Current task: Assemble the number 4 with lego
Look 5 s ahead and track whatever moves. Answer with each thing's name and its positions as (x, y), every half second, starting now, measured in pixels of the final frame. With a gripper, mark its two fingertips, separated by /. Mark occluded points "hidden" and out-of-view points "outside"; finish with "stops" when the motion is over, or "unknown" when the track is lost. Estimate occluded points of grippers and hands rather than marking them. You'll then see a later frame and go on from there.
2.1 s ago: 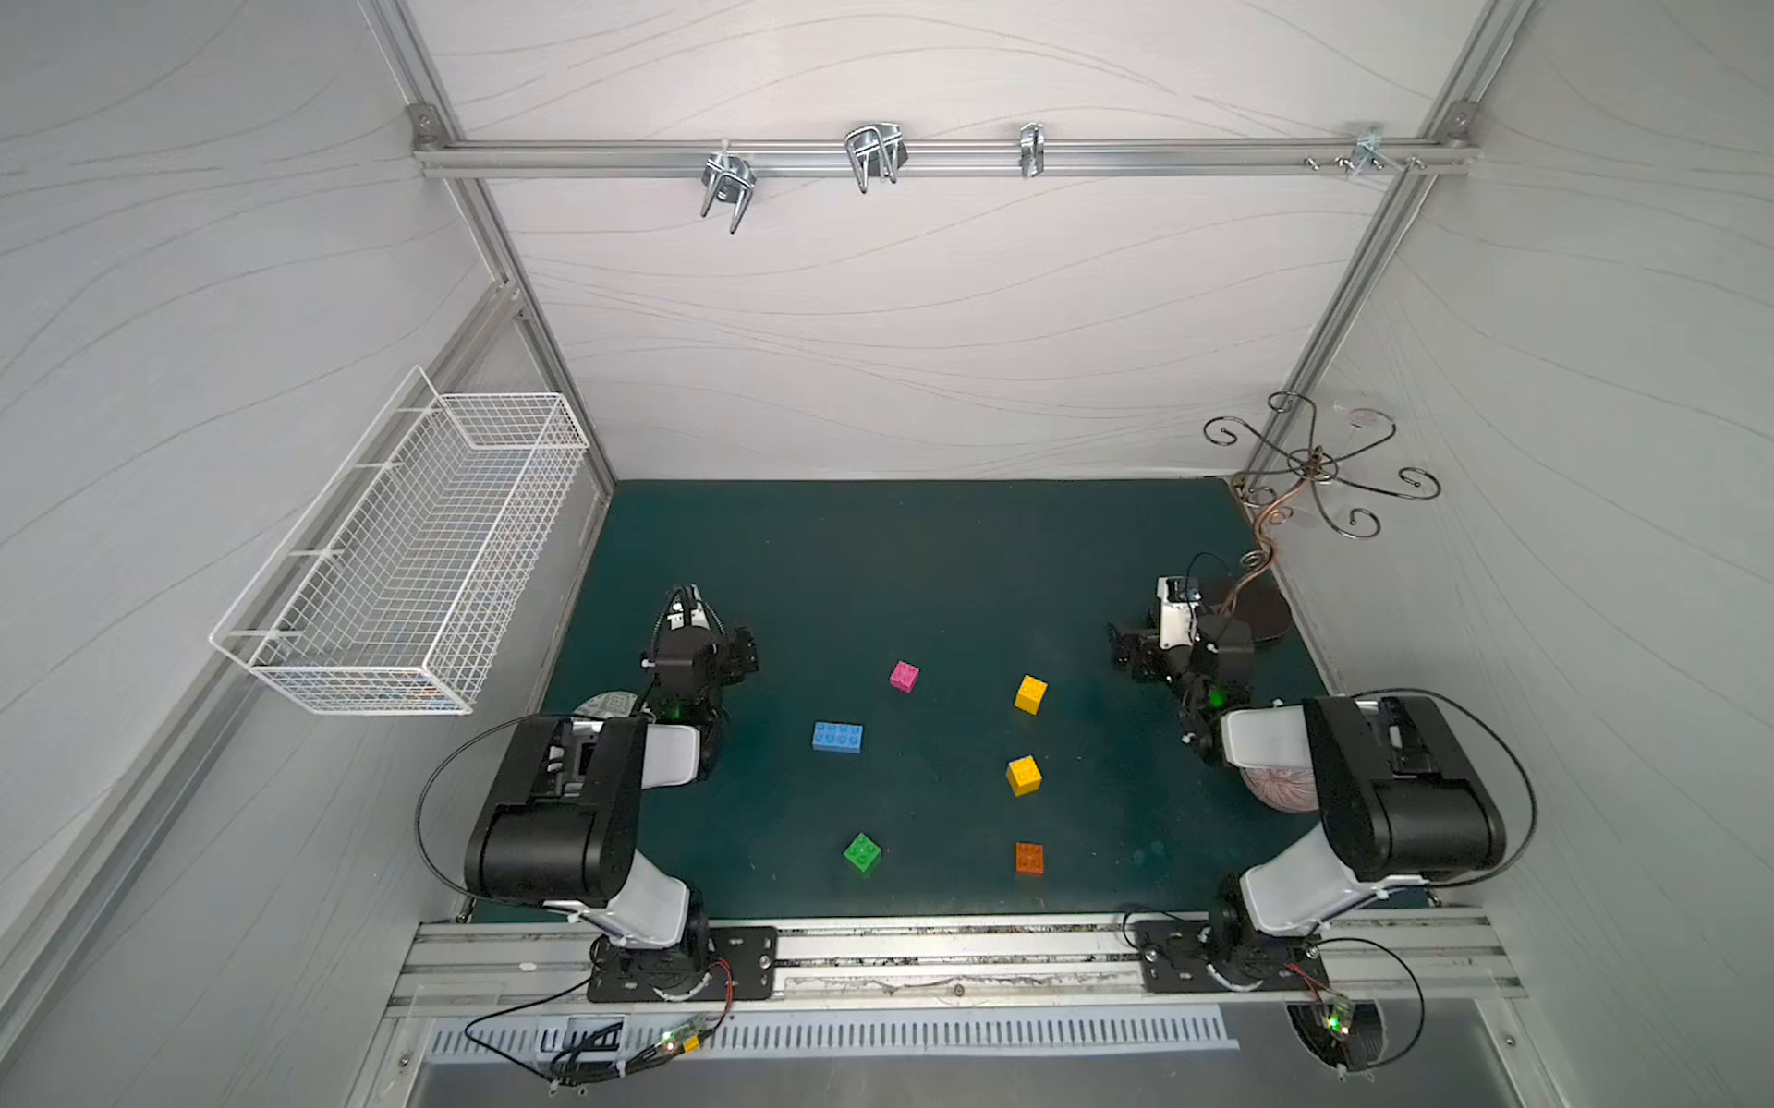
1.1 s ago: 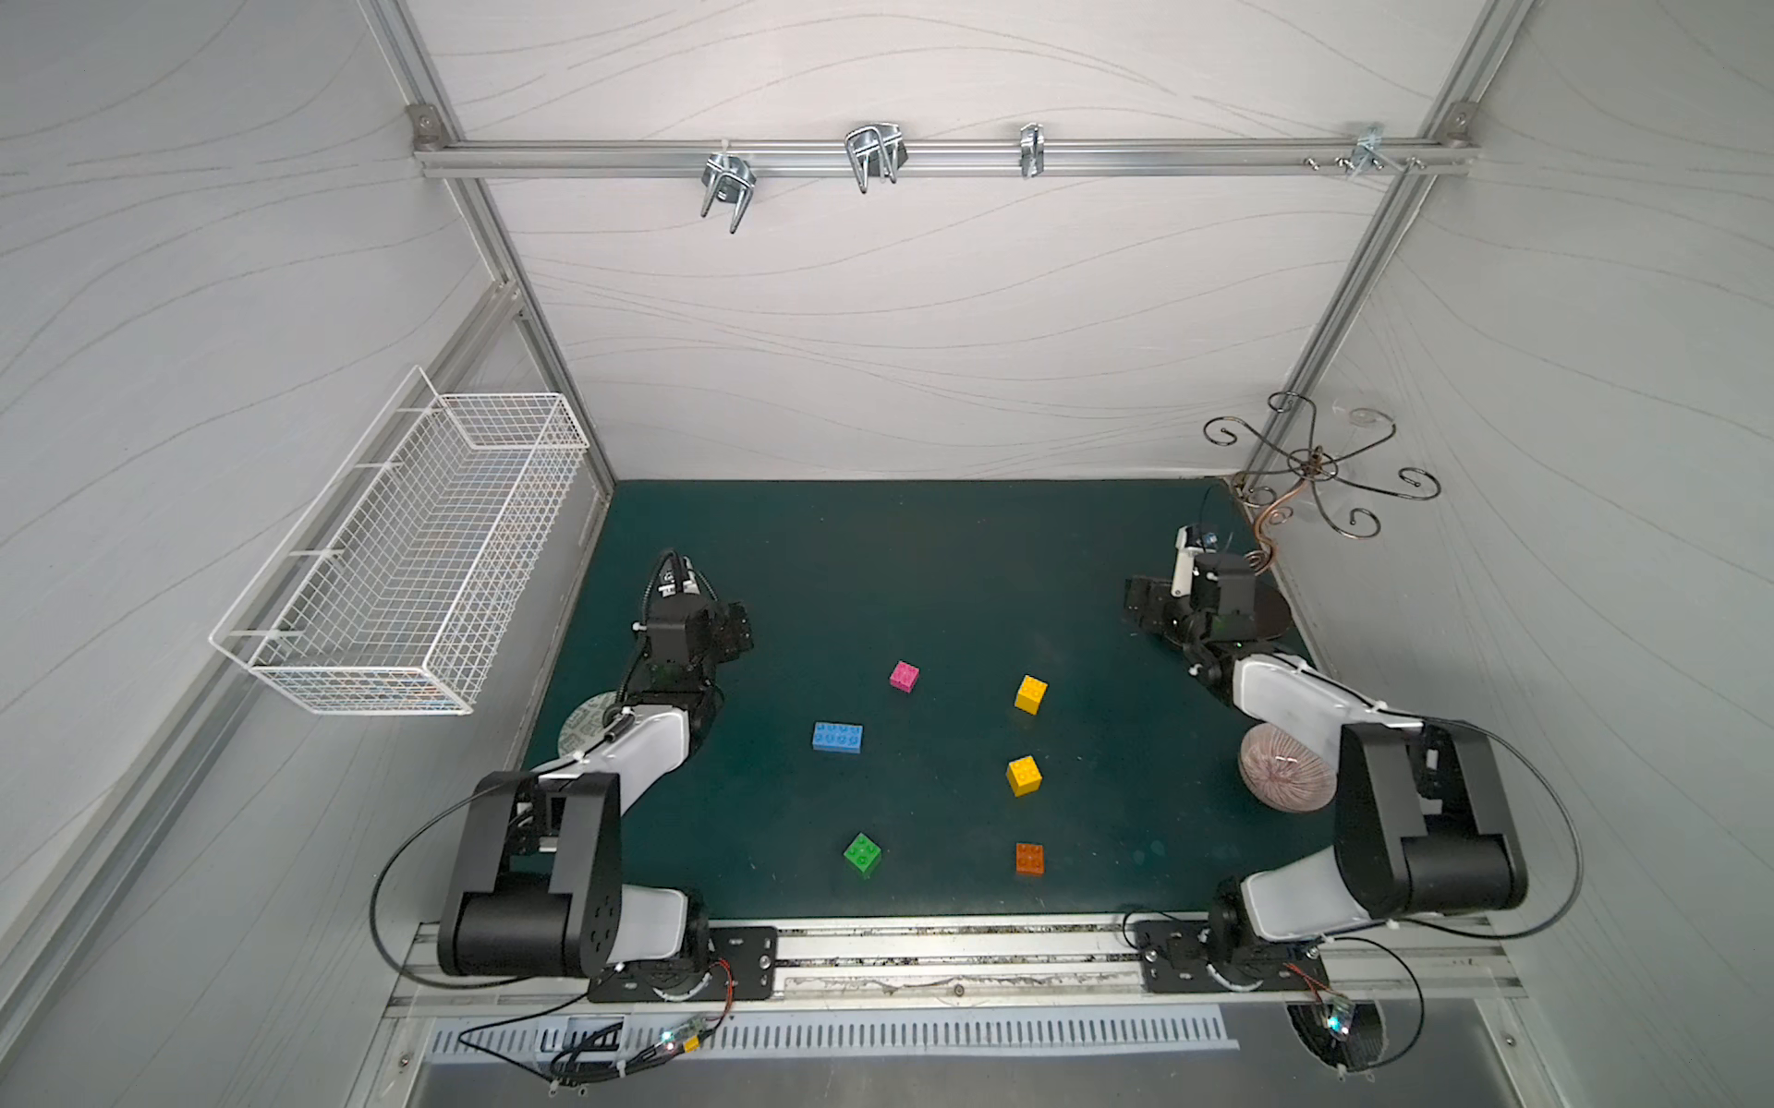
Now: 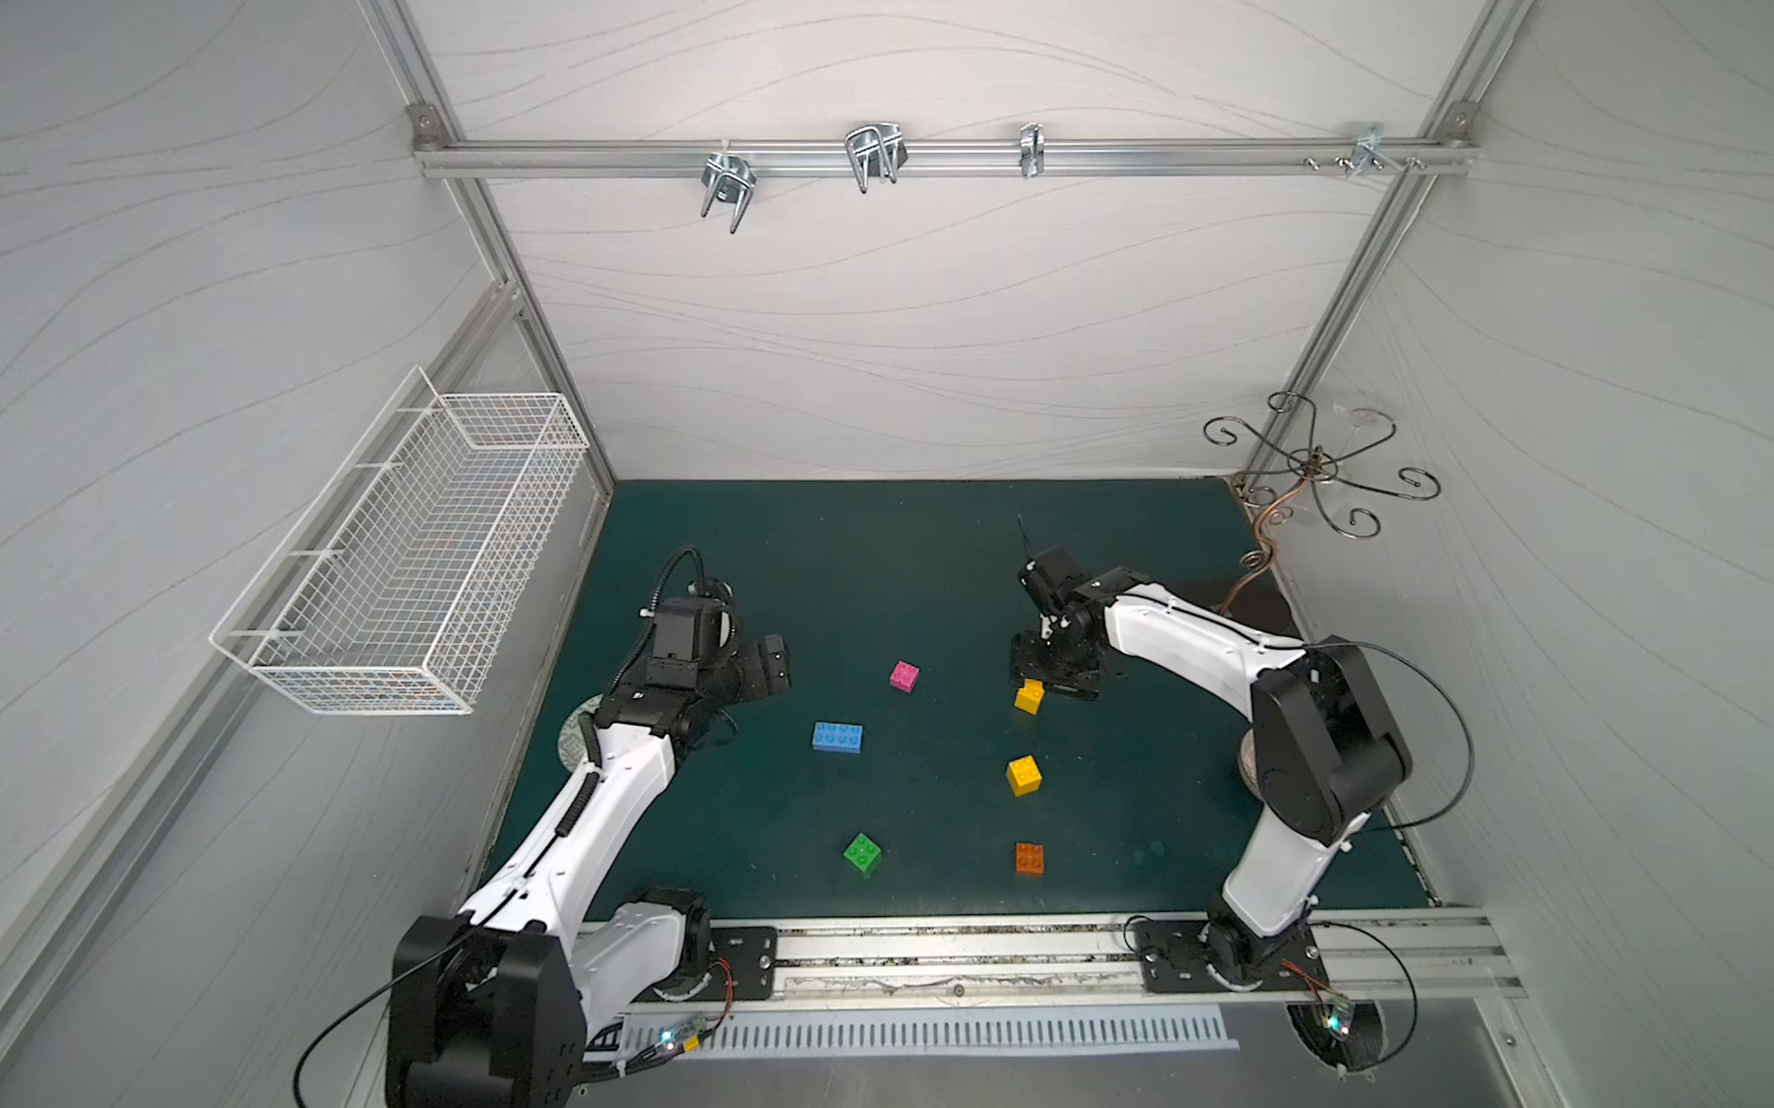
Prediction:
yellow lego brick: (1031, 695) (1028, 695) (979, 712) (962, 715) stops
orange lego brick: (1031, 859) (1031, 859) (1031, 859) (1031, 859) (1031, 859) (1031, 859) (1031, 859) (1031, 859) (1031, 859) (1031, 859) (1013, 794)
left gripper: (782, 640)/(782, 687) (795, 645)/(795, 692) (795, 645)/(795, 692) (795, 645)/(795, 692) (802, 649)/(802, 696) (808, 653)/(808, 700) (812, 654)/(812, 702) (816, 654)/(816, 702) stops
right gripper: (1017, 681)/(1042, 681) (1015, 690)/(1045, 692) (965, 704)/(995, 706) (948, 709)/(979, 709) (961, 723)/(1001, 723) (973, 737)/(1024, 737) (985, 769)/(1036, 770) (997, 806)/(1045, 808) (1009, 843)/(1054, 846) (1014, 850)/(1052, 853) (997, 788)/(1033, 789)

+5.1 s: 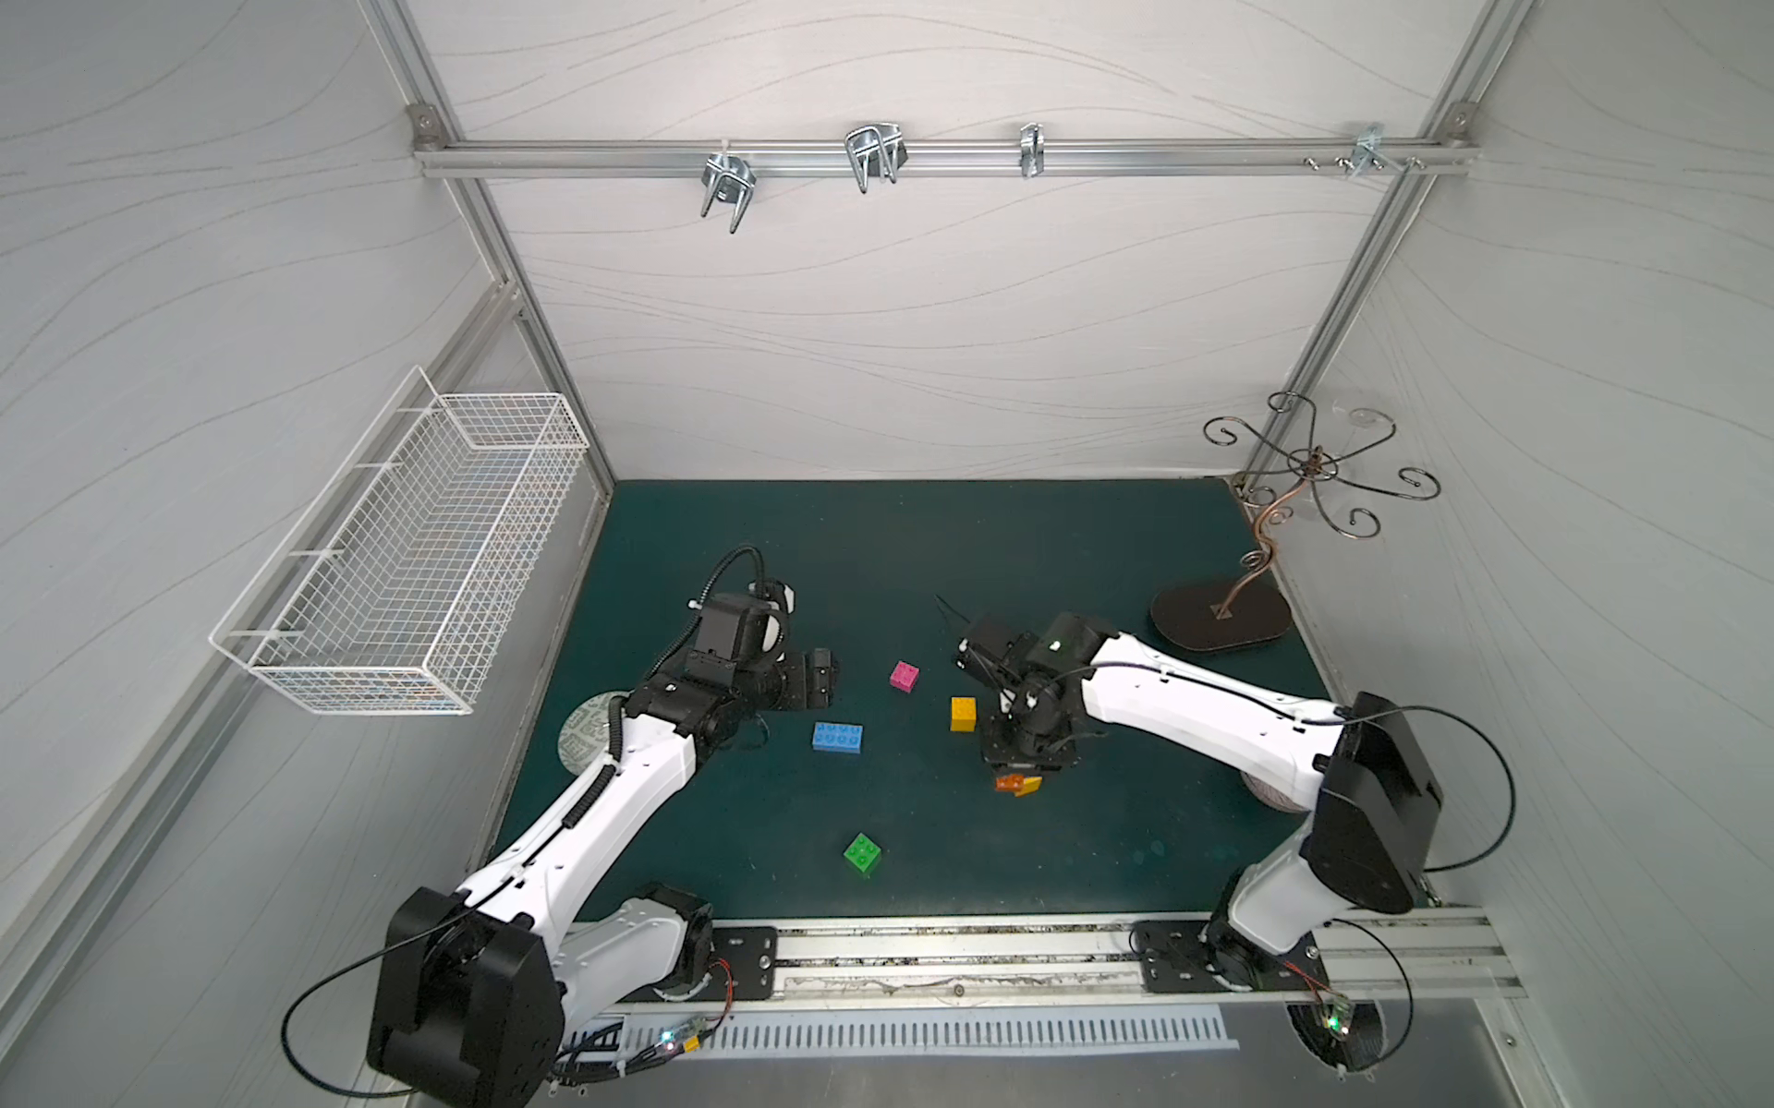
orange lego brick: (1009, 778) (995, 706) (985, 703) stops
left gripper: (829, 656)/(826, 706) (845, 665)/(840, 715) (851, 667)/(842, 716) (857, 670)/(844, 719) stops
right gripper: (992, 773)/(1028, 773) (979, 701)/(1012, 698) (968, 696)/(1001, 693) stops

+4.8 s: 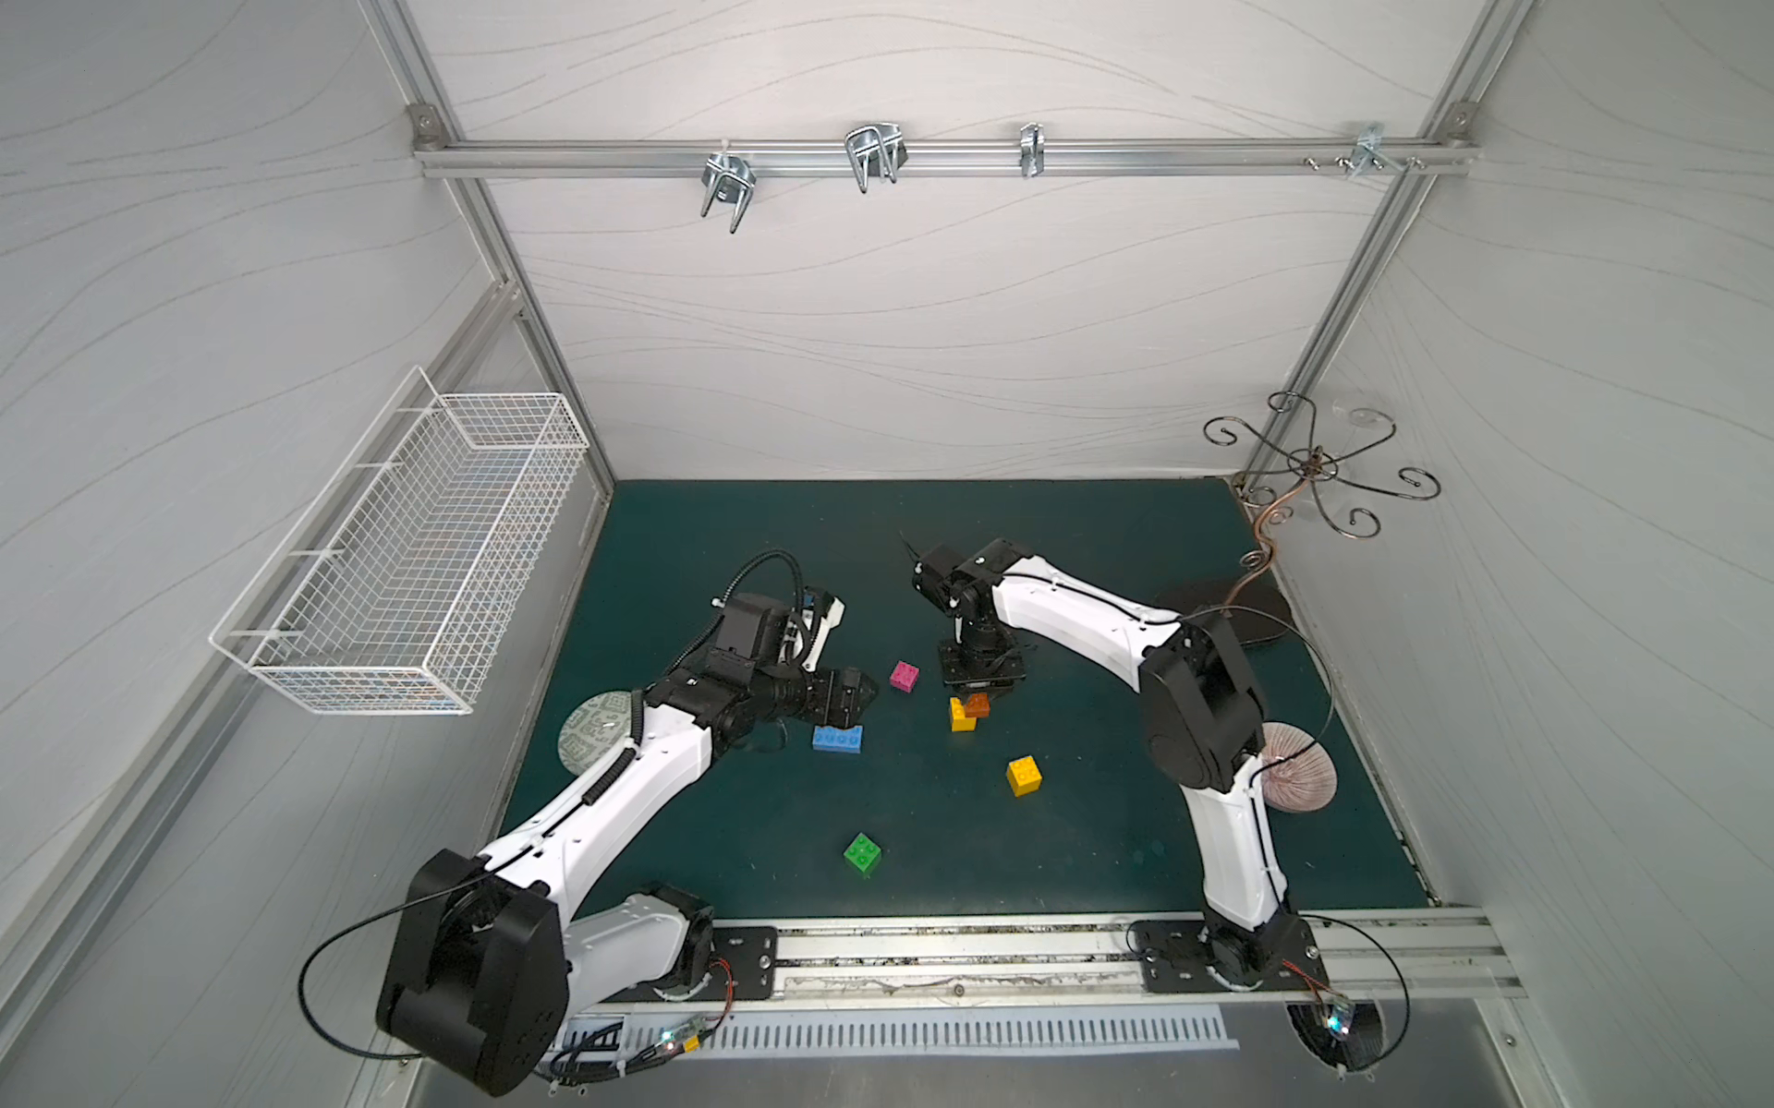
left gripper: (865, 679)/(848, 726) (867, 679)/(850, 726) (868, 679)/(851, 726) (868, 679)/(851, 726) (868, 679)/(851, 726) (866, 679)/(849, 724) (865, 679)/(848, 723) (855, 681)/(843, 728) (849, 687)/(845, 731) (856, 702)/(848, 744) (887, 704)/(881, 749)
right gripper: (959, 695)/(992, 692) (959, 697)/(992, 695) (959, 698)/(992, 695) (959, 698)/(992, 695) (959, 698)/(992, 695) (959, 700)/(992, 697) (955, 701)/(994, 698) (951, 685)/(1000, 683) (984, 684)/(1029, 679) (1010, 692)/(1013, 650) (1012, 695)/(1012, 648)

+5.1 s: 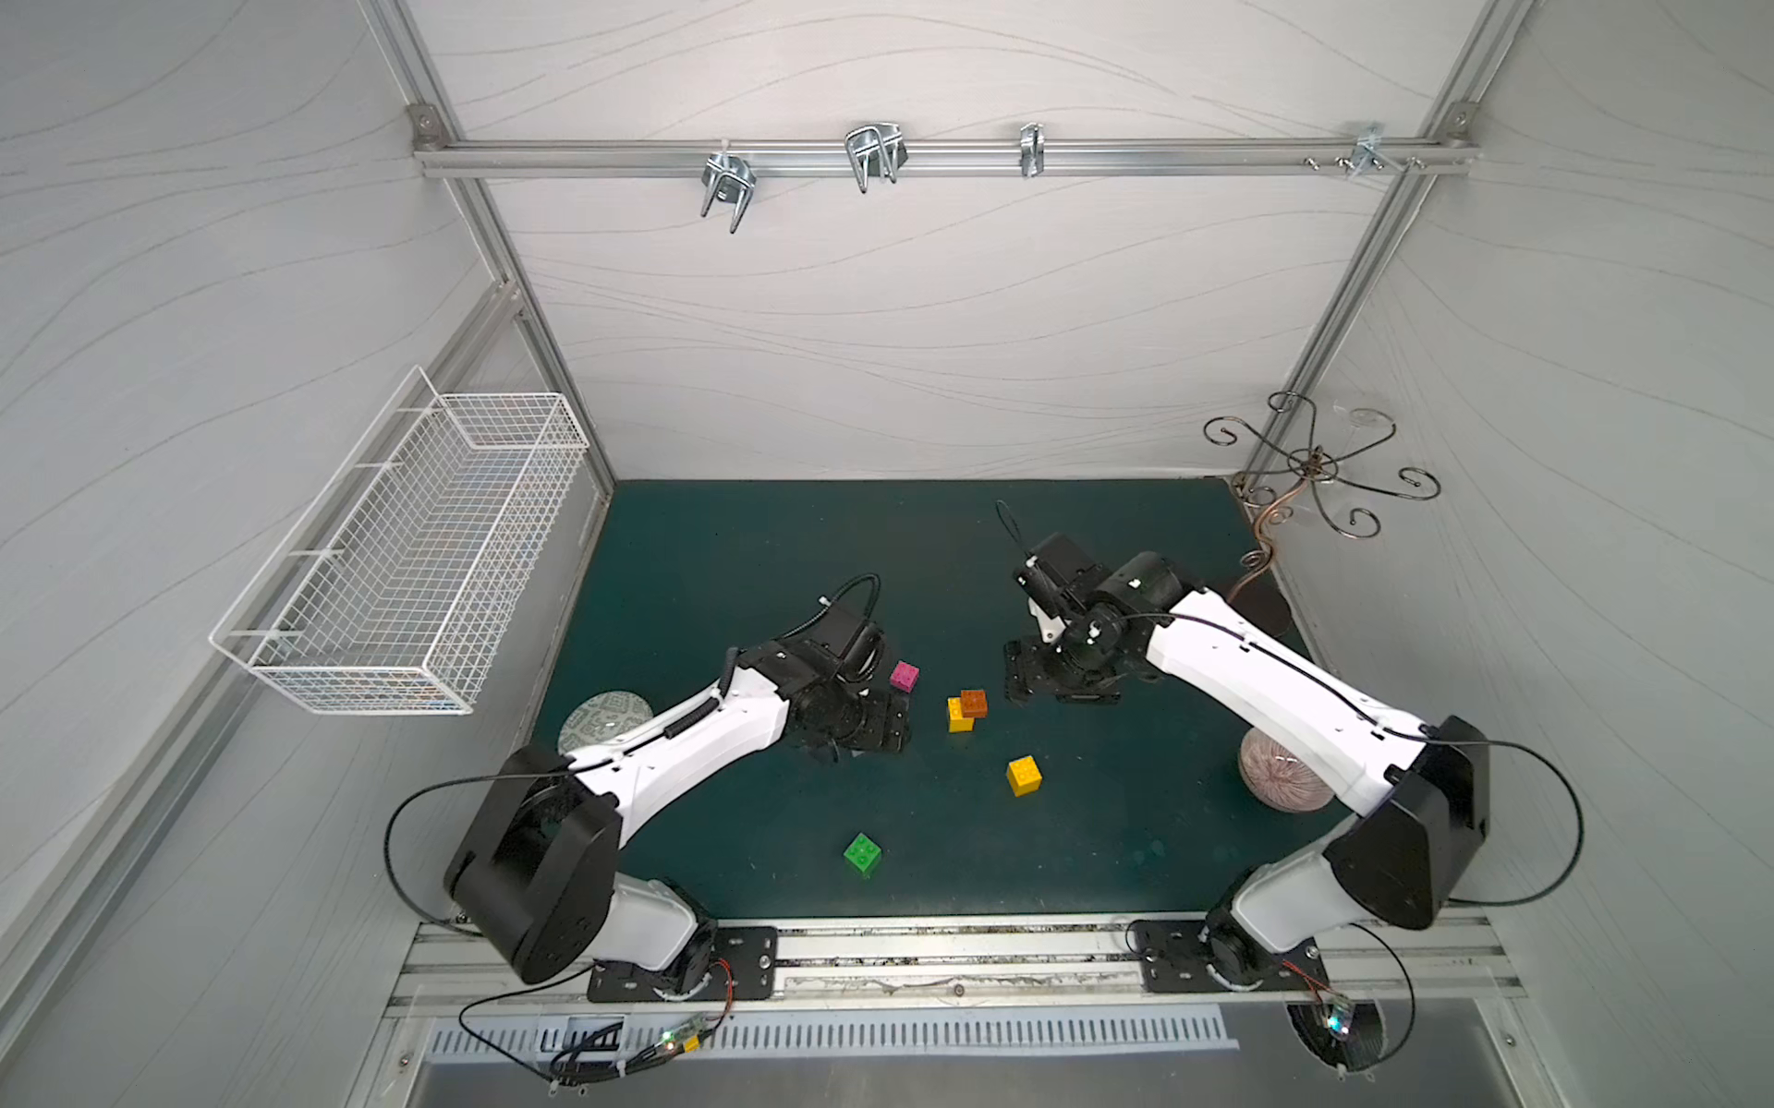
left gripper: (895, 704)/(890, 751) (882, 712)/(873, 756) (868, 717)/(879, 759) (853, 723)/(875, 768) (844, 727)/(870, 770) (848, 734)/(870, 770) (856, 725)/(878, 758) (890, 688)/(909, 711) (905, 694)/(918, 719) stops
right gripper: (1012, 695)/(1012, 648) (1015, 701)/(1017, 654) (1017, 704)/(1023, 654) (1023, 705)/(1028, 656) (1025, 706)/(1031, 656) (1023, 704)/(1029, 656) (1024, 709)/(1032, 660) (1009, 733)/(1025, 686) (963, 741)/(986, 698) stops

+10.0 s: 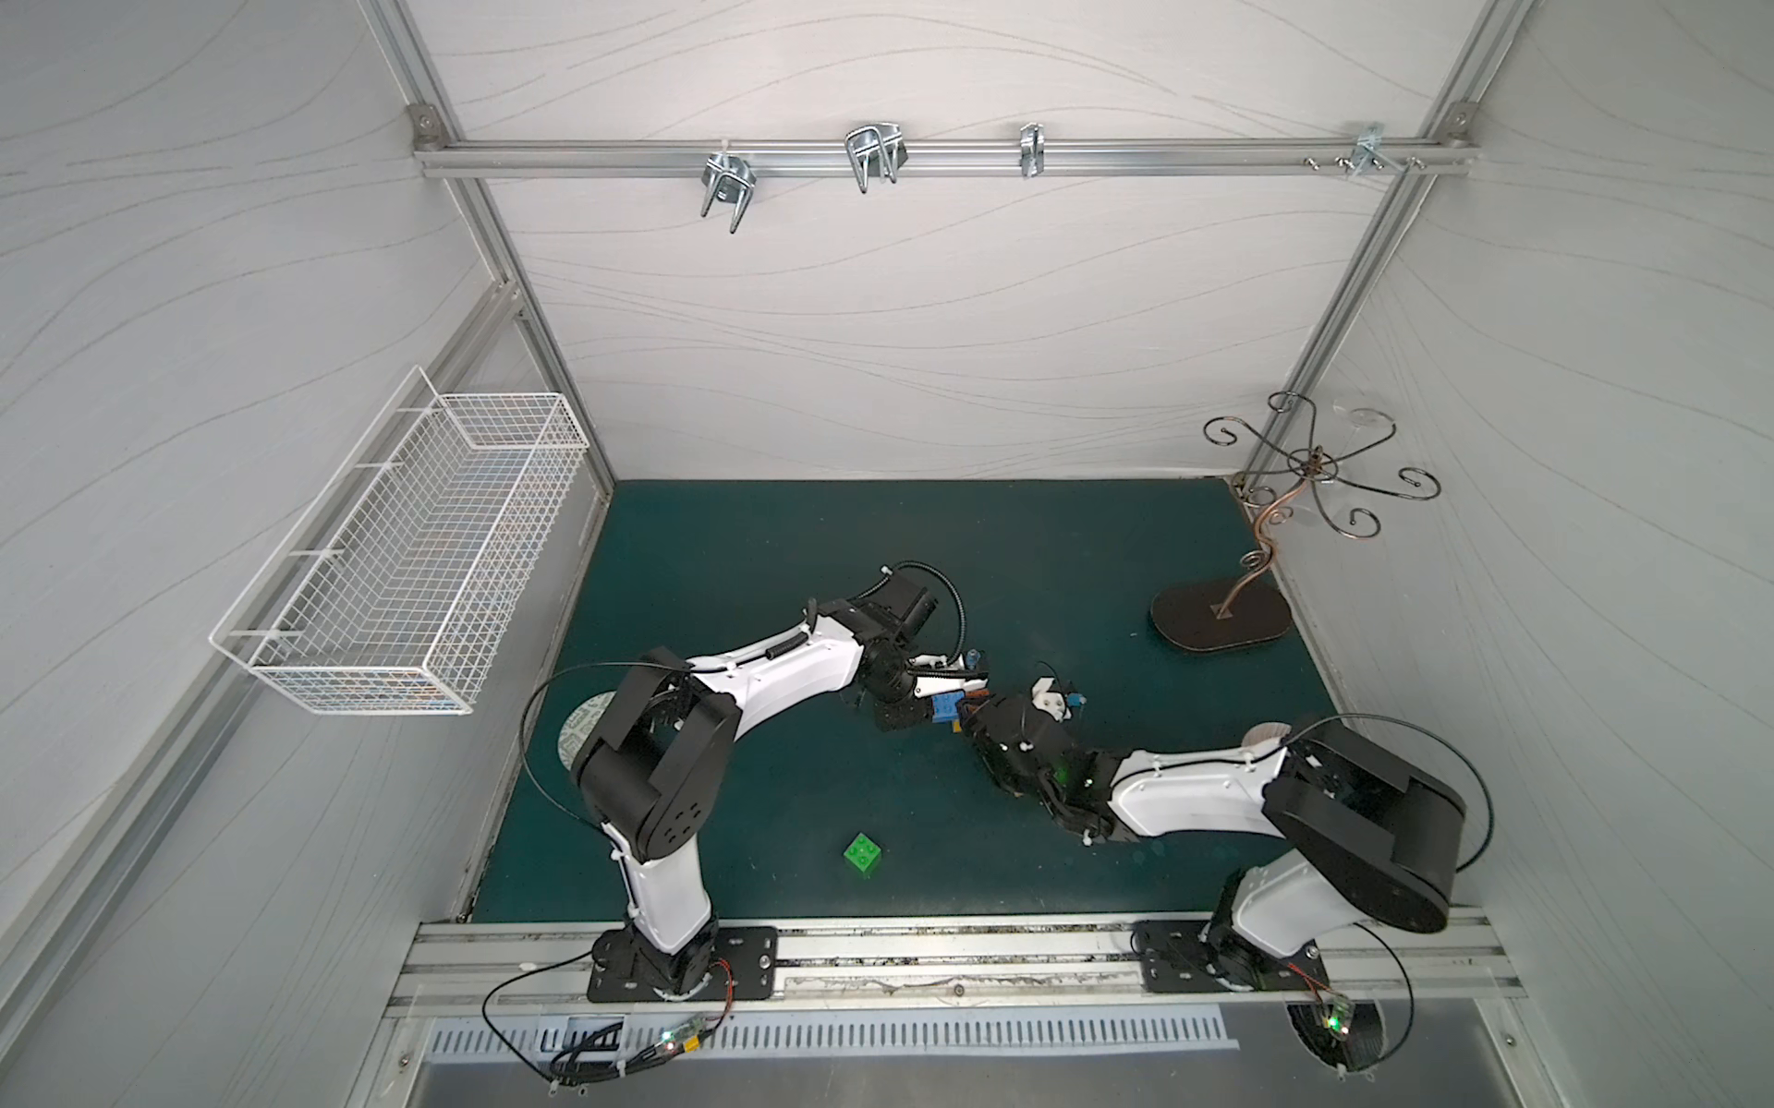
left gripper: (931, 695)/(934, 723) (931, 695)/(934, 723) (931, 695)/(934, 723) (932, 695)/(935, 723) (934, 695)/(937, 723) (934, 695)/(937, 723) (927, 671)/(937, 708) (917, 659)/(930, 700) stops

